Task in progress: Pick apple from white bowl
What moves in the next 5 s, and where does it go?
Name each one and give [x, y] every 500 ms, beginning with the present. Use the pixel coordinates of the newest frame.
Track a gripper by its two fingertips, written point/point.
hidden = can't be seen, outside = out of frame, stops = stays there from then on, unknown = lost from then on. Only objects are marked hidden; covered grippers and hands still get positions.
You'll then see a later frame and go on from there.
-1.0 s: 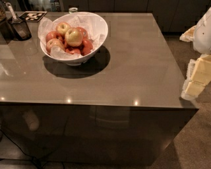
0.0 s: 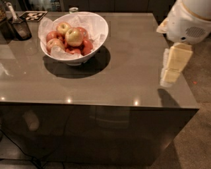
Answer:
robot gripper: [166, 84]/[164, 74] [155, 79]/[154, 69] [144, 74]/[144, 64] [129, 60]/[130, 52] [124, 55]/[126, 47] [104, 47]/[104, 39] [100, 46]/[101, 38] [79, 41]/[81, 33] [72, 42]/[75, 34] [71, 41]/[73, 34] [68, 42]/[71, 34]

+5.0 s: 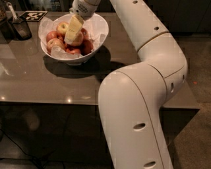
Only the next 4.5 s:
yellow-red apple: [74, 37] [74, 37] [74, 37] [74, 37] [74, 37] [74, 37] [75, 36] [77, 32] [76, 24] [72, 15]
robot gripper: [68, 42]/[71, 34] [67, 43]/[70, 36] [69, 46]/[72, 37] [69, 47]/[72, 38] [70, 43]/[73, 37] [70, 43]/[73, 37] [71, 41]/[74, 35] [72, 36]/[75, 30] [71, 28]/[74, 23] [67, 18]/[70, 13]

